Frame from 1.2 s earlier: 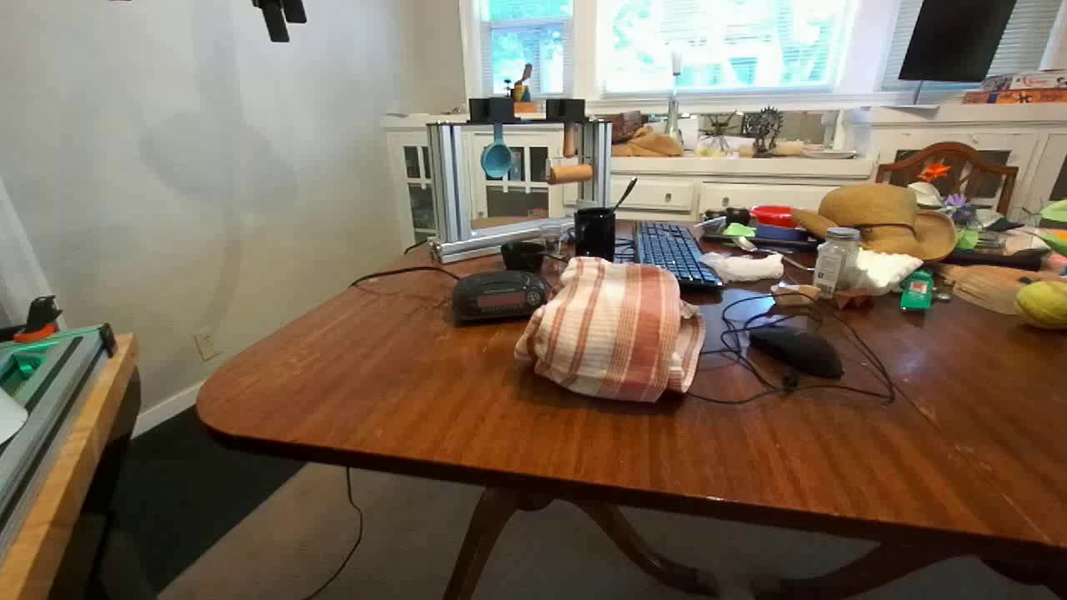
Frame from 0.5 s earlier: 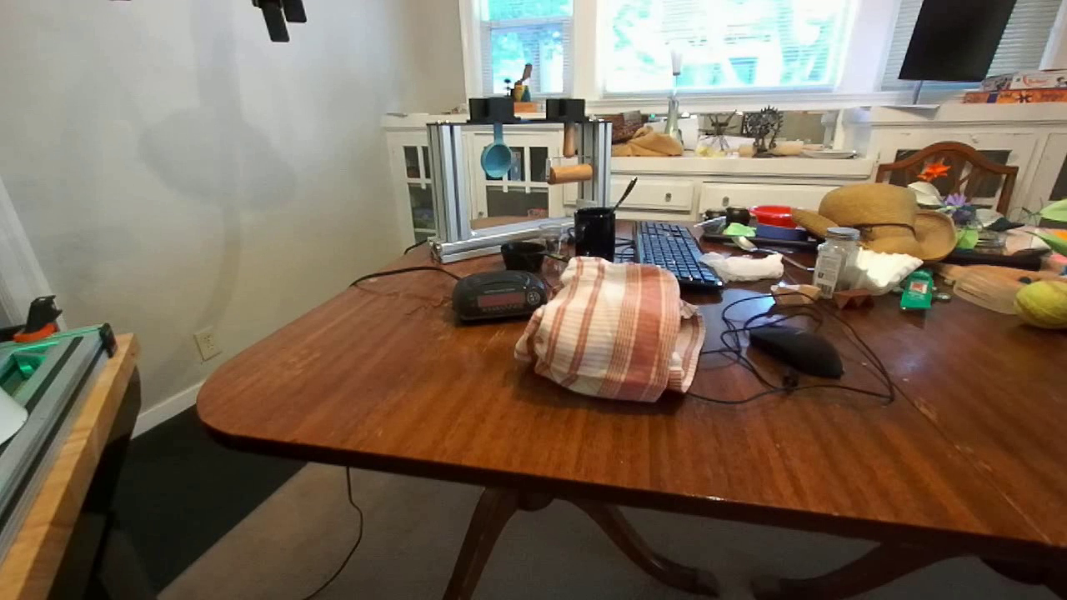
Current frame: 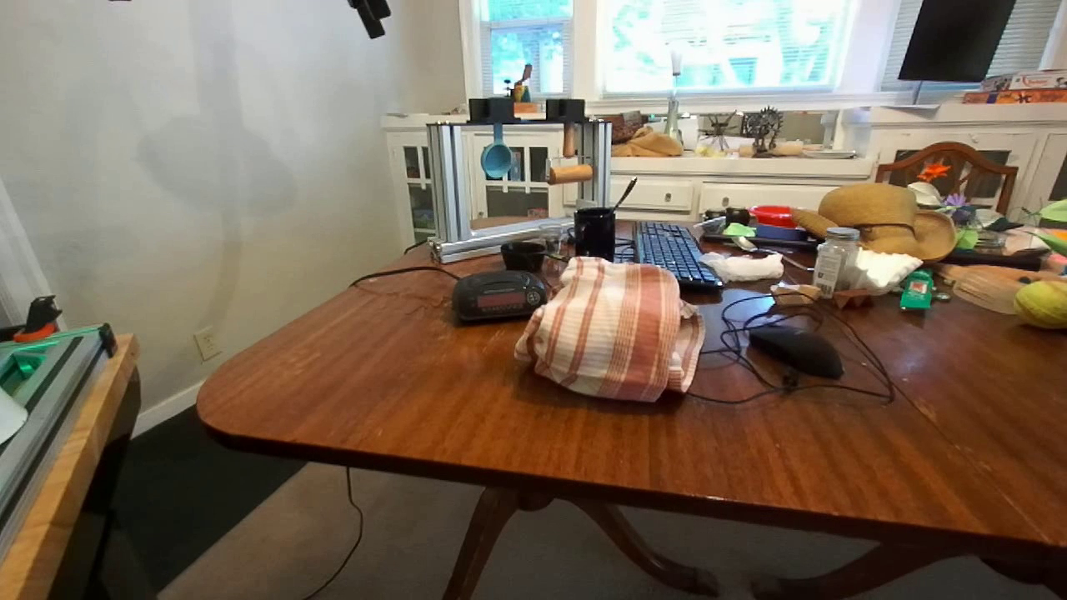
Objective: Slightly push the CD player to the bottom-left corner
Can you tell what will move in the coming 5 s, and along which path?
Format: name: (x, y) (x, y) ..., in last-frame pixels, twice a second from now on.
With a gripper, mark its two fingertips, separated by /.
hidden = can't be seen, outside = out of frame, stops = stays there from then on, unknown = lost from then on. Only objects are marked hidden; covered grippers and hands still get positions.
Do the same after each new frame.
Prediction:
black CD player clock radio: (502, 297) (502, 297) (502, 297) (502, 297) (502, 297) (502, 297) (502, 297) (502, 297) (495, 298) (471, 302) (453, 305)
gripper: (387, 17)/(382, 36) (454, 61)/(464, 76) (453, 124)/(476, 132) (446, 160)/(472, 162) (444, 180)/(461, 180) (507, 198)/(507, 198) (566, 216)/(566, 216) (565, 259)/(565, 259) (543, 281)/(543, 281) (521, 297)/(521, 297) (503, 285)/(503, 284)

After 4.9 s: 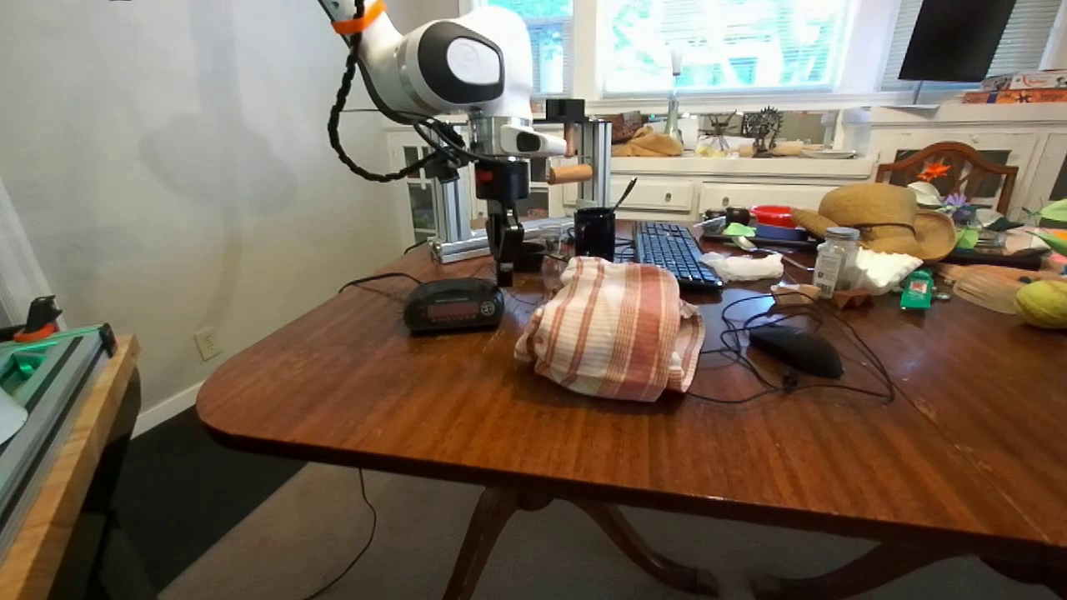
black CD player clock radio: (453, 305) (452, 307) (452, 307) (452, 307) (452, 307) (452, 307) (443, 308) (421, 312) (399, 316) (389, 318) (387, 318)
gripper: (506, 287)/(506, 287) (482, 288)/(482, 288) (476, 281)/(476, 281) (465, 278)/(465, 278) (479, 264)/(479, 264) (514, 260)/(513, 260) (504, 285)/(503, 285) (491, 294)/(491, 294) (464, 303)/(464, 302) (450, 294)/(450, 294) (434, 216)/(443, 214)

